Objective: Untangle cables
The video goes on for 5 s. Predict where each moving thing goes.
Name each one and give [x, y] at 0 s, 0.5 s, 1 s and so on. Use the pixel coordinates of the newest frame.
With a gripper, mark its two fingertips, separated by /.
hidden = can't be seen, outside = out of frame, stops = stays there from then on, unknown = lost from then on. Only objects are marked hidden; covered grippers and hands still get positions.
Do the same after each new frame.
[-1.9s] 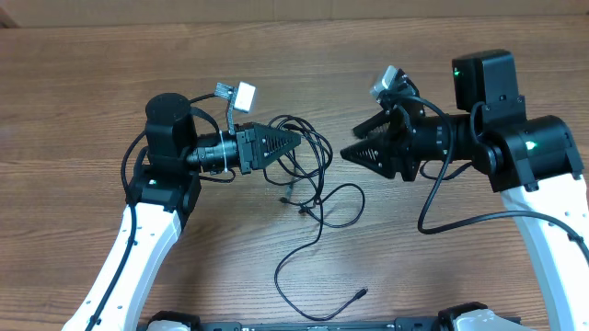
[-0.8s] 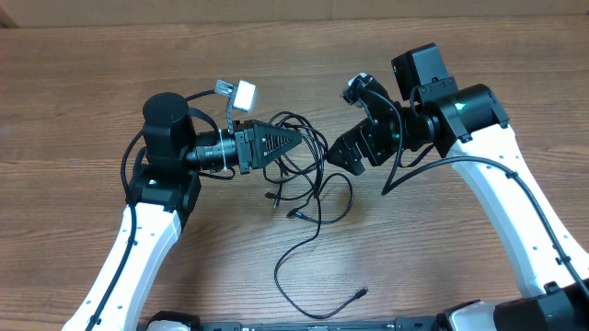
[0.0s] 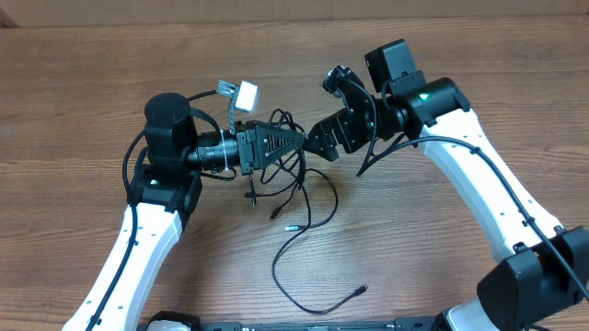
tangled black cables: [297, 186] [300, 180] [301, 180] [307, 180] [314, 186] [315, 192] [309, 196] stops
robot's left gripper: [302, 139]/[303, 139] [304, 137]/[304, 137] [301, 138]/[301, 138] [277, 148]/[277, 148] [284, 155]/[284, 155] [305, 168]/[305, 168] stops
robot's right gripper: [305, 145]/[336, 124] [288, 149]/[314, 128] [303, 146]/[303, 146] [312, 147]/[312, 147] [299, 145]/[299, 145] [299, 141]/[300, 139] [312, 152]/[329, 138] [326, 168]/[344, 137] [318, 167]/[327, 147] [315, 171]/[322, 156] [335, 156]/[345, 139]

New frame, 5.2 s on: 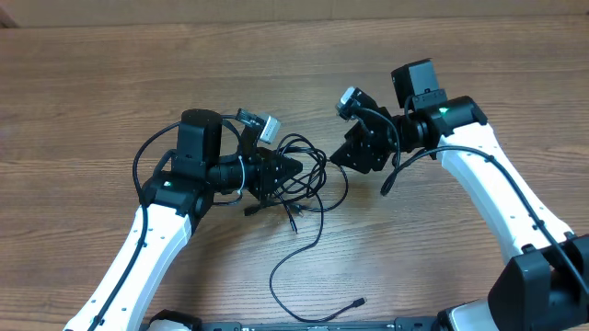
tangled black cables: [306, 195] [305, 194] [305, 194] [305, 197] [304, 198] [295, 200] [302, 198] [296, 202] [308, 193] [324, 182] [321, 181]
robot's left gripper: [301, 167]/[301, 167] [303, 165]/[303, 165] [305, 162]/[305, 162] [322, 168]/[322, 168] [322, 168]/[322, 168] [324, 163]/[324, 163] [292, 162]/[292, 162] [275, 165]/[275, 165] [307, 160]/[307, 160] [338, 166]/[337, 166] [297, 151]/[298, 152]
robot's right gripper: [334, 157]/[346, 139] [325, 157]/[336, 138] [321, 154]/[325, 146] [320, 150]/[322, 147] [315, 152]/[317, 147] [302, 146]/[302, 146] [318, 145]/[318, 145] [323, 144]/[323, 143] [332, 161]/[362, 141] [330, 158]/[342, 150] [337, 159]/[337, 159]

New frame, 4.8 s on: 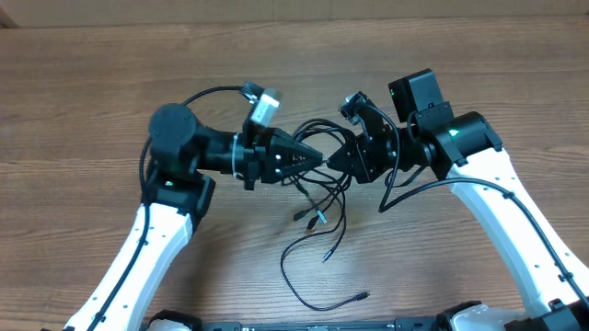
tangled black cables: [322, 186] [320, 175] [328, 173] [315, 183] [305, 192] [304, 195] [307, 196] [312, 195] [317, 193] [324, 189] [317, 174]
robot's left gripper: [319, 159]/[319, 159] [262, 156]/[294, 153] [236, 114]/[279, 149] [292, 137]/[305, 183] [308, 140]/[318, 184] [313, 151]/[318, 180] [319, 168]/[319, 170] [323, 171]/[324, 172] [333, 145]/[333, 145] [333, 141]/[333, 141] [311, 123]/[311, 123]
robot's right gripper: [333, 162]/[333, 161] [334, 162]/[334, 162] [348, 163]/[349, 163] [333, 172]/[333, 172] [317, 188]/[317, 188] [317, 188]/[317, 188] [317, 186]/[317, 186] [317, 185]/[317, 185] [323, 178]/[345, 163] [312, 170]/[347, 156] [327, 166]/[368, 155]

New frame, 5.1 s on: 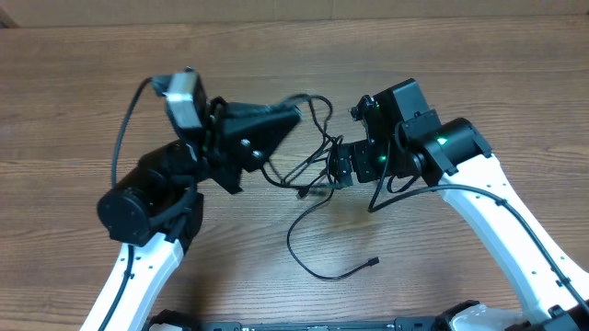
tangled black cables: [315, 171] [302, 164] [294, 164] [265, 164] [246, 162] [240, 159] [252, 153] [263, 151] [263, 140] [271, 136] [275, 136]
robot's left gripper: [296, 113]/[296, 114] [254, 92]/[254, 92] [206, 99]/[206, 99] [160, 96]/[160, 96] [135, 122]/[135, 122] [134, 189]/[134, 189] [201, 109]/[201, 109] [248, 85]/[248, 86] [237, 51]/[237, 51] [254, 31]/[254, 31] [285, 36]/[285, 36]
robot's right gripper: [332, 168]/[374, 157] [346, 175]/[391, 168] [396, 175]/[447, 178] [389, 170]/[435, 172] [362, 175]/[398, 163] [361, 174]/[395, 162] [339, 155]/[361, 146] [341, 128]/[370, 127] [332, 140]/[361, 129] [310, 146]/[342, 137] [281, 140]/[311, 131]

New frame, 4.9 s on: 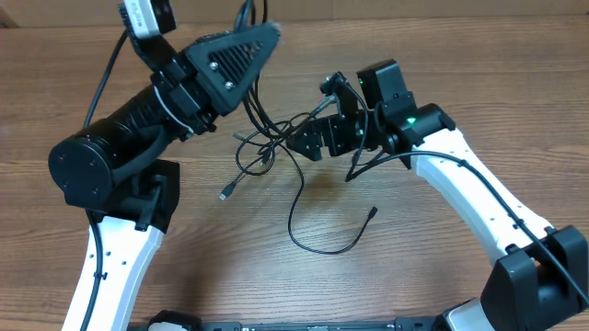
tangled black cables: [272, 136] [284, 136] [274, 132] [251, 128] [247, 142] [251, 161] stops
robot's left gripper: [277, 34]/[277, 34] [290, 35]/[290, 35] outside outside [171, 20]/[171, 20] [152, 124]/[187, 93] [139, 155]/[183, 125] [104, 162]/[157, 145] [92, 165]/[144, 146] stops
robot's right gripper: [288, 142]/[319, 132] [270, 160]/[303, 153] [344, 160]/[385, 163] [351, 160]/[389, 163] [344, 164]/[379, 164] [341, 163]/[375, 163] [331, 165]/[361, 164] [259, 181]/[287, 168] [210, 175]/[242, 166] [185, 182]/[218, 179] [175, 183]/[199, 181]

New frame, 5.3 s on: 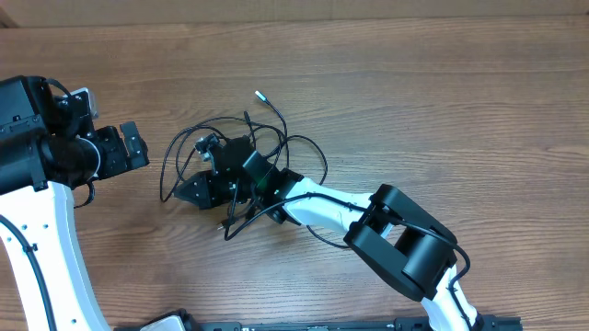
tangled black cables: [251, 165] [251, 165] [251, 165] [251, 165] [252, 164] [263, 158] [285, 151] [308, 157] [327, 164] [338, 165] [339, 164]
robot's right gripper: [179, 190]/[179, 190] [225, 161]/[244, 155] [198, 149]/[233, 150] [165, 175]/[191, 180] [172, 158]/[172, 158] [237, 101]/[237, 101] [344, 37]/[344, 37] outside outside outside outside

